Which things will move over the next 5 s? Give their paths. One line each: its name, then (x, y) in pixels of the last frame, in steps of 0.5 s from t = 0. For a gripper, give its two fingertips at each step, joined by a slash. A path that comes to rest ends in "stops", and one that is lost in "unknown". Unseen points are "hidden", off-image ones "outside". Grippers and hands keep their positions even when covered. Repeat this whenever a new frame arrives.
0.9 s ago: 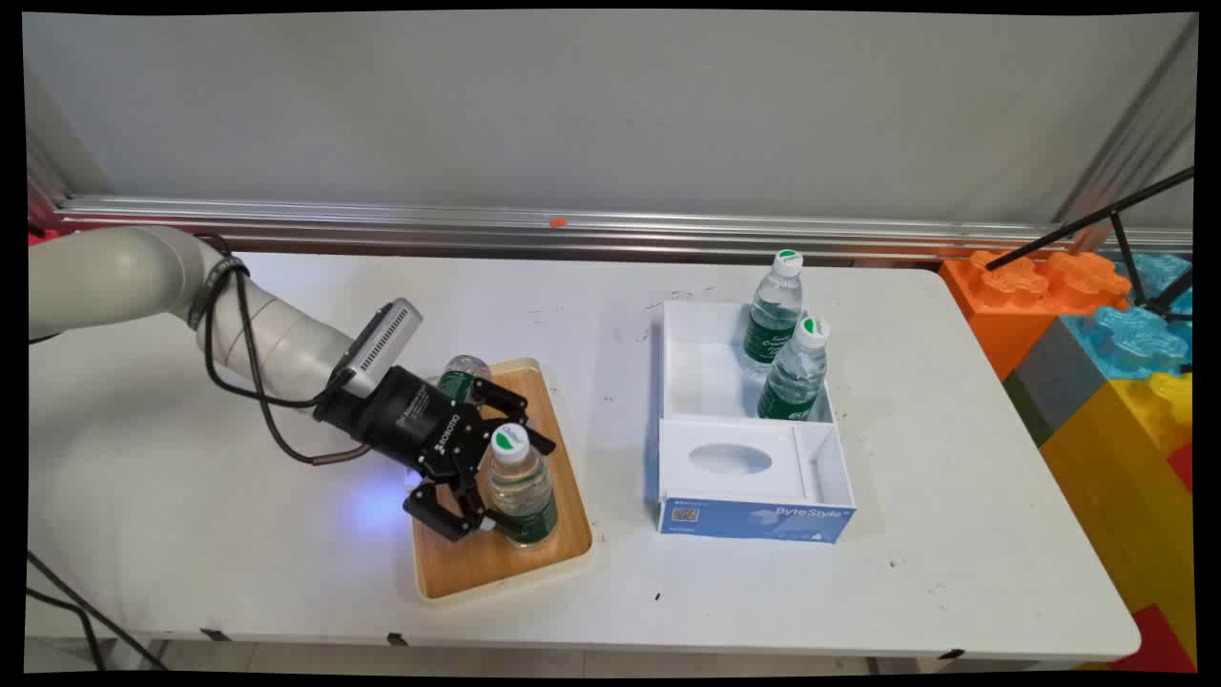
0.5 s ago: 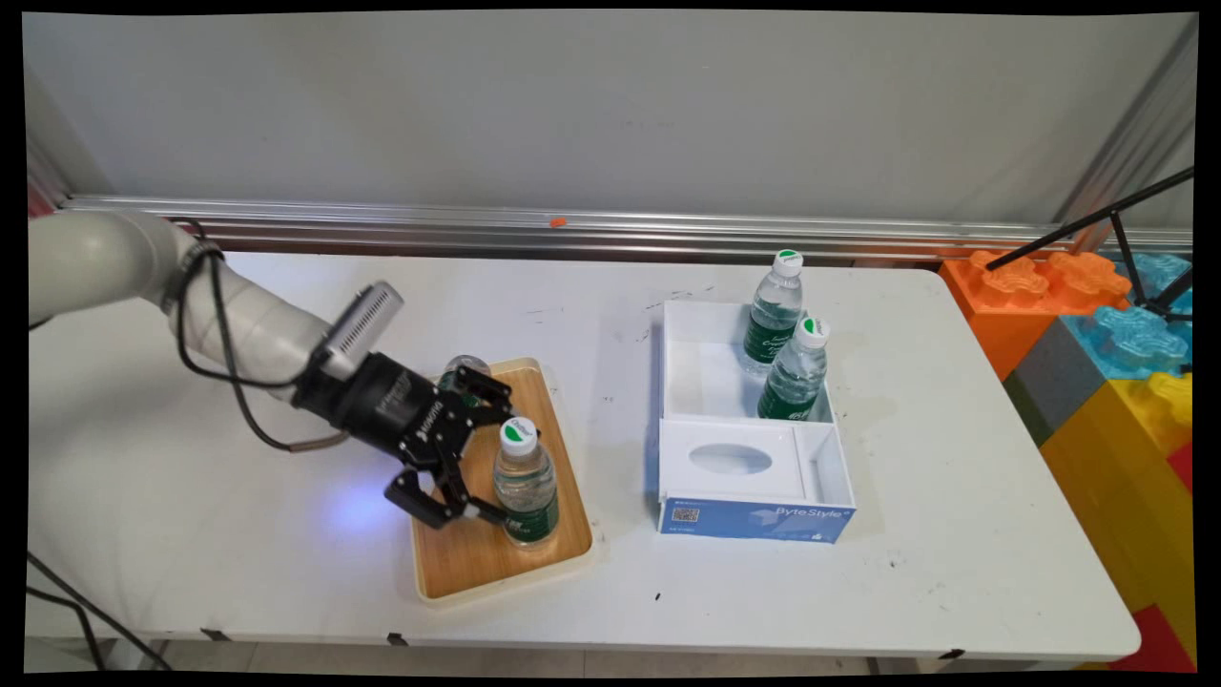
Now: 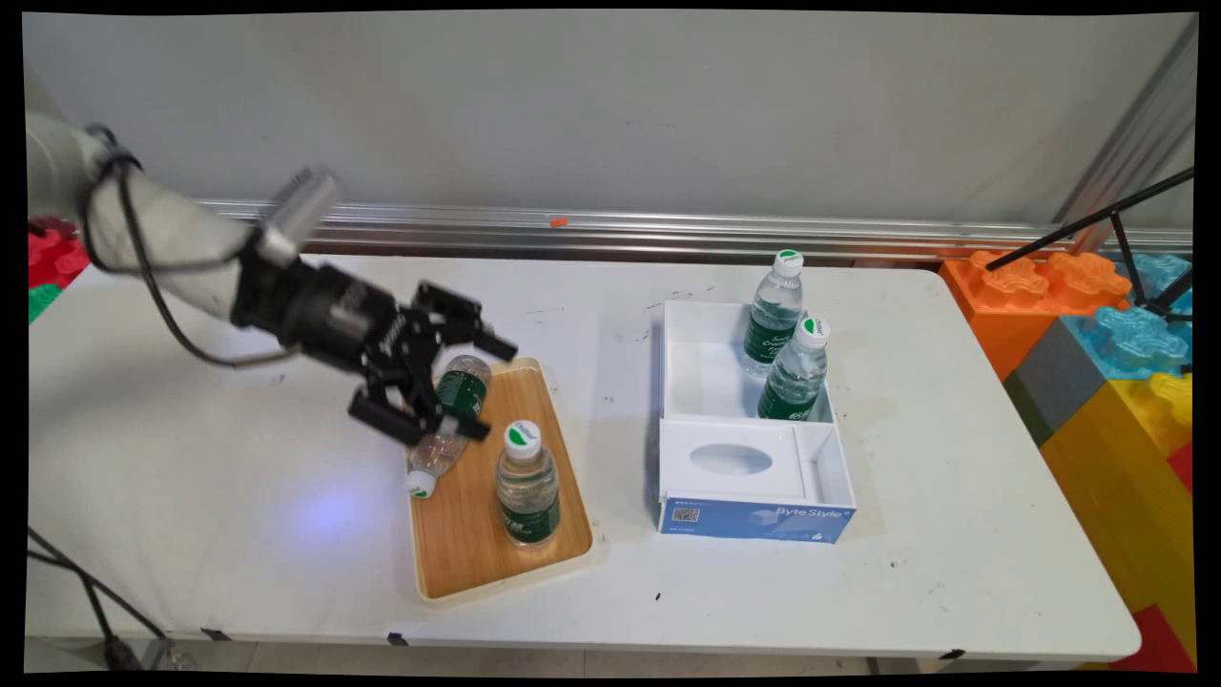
water bottle with green label: (794, 376) (794, 376) (794, 376) (794, 376) (794, 376) (794, 377) (794, 377) (795, 366) (788, 294) (682, 275) (572, 303)
black two-finger gripper: (513, 353)/(485, 433) (551, 258)/(535, 335) (637, 238)/(627, 315) (725, 267)/(716, 340) (773, 308)/(764, 373) (792, 330)/(783, 383) (810, 351)/(802, 394) (822, 348)/(814, 386) (816, 269)/(816, 307) (706, 244)/(706, 283) (595, 275)/(593, 313)

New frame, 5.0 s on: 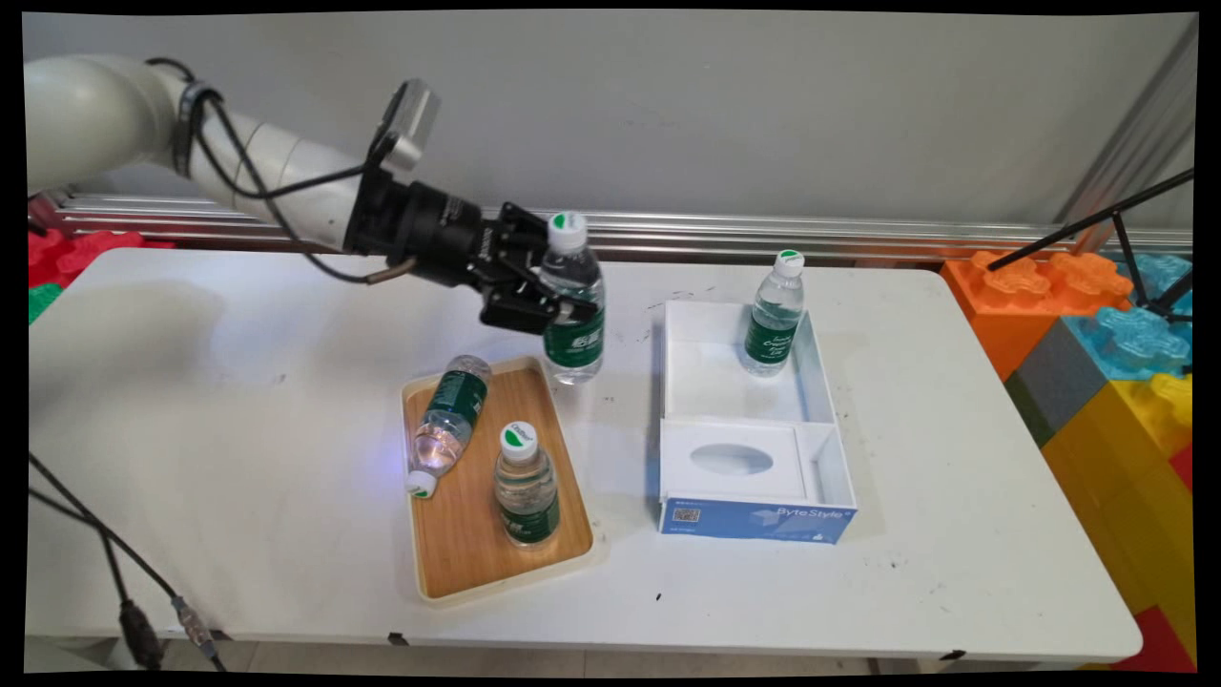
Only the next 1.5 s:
water bottle with green label: (572, 303) (547, 349) (529, 390) (521, 393)
black two-finger gripper: (595, 275)/(593, 313) (569, 325)/(566, 363) (553, 370)/(544, 410) (548, 367)/(533, 426)

